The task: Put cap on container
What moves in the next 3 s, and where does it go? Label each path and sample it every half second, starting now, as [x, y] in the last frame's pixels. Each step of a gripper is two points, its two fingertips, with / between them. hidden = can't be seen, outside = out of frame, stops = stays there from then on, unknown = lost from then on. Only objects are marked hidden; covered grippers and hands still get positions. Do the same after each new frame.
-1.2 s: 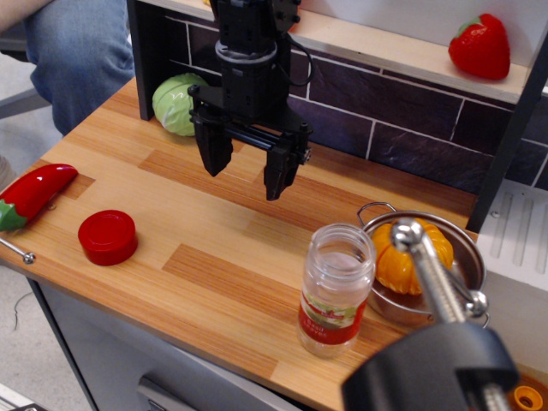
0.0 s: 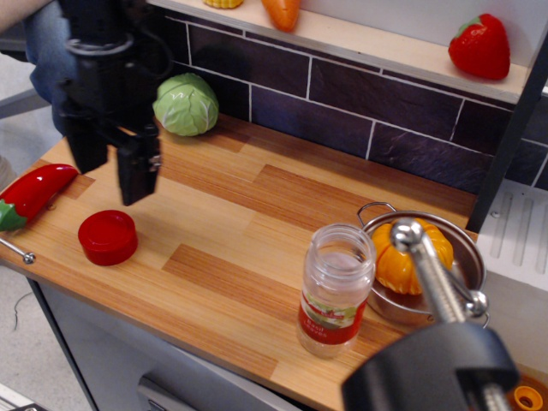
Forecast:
red cap: [108, 237] [108, 237] [108, 237] [113, 234] [163, 212] [239, 212] [315, 212]
black gripper: [86, 172]/[131, 204] [80, 198]/[122, 233] [82, 222]/[122, 259] [91, 228]/[130, 259] [138, 212]/[190, 240] [205, 217]/[272, 240] [272, 222]/[354, 240]

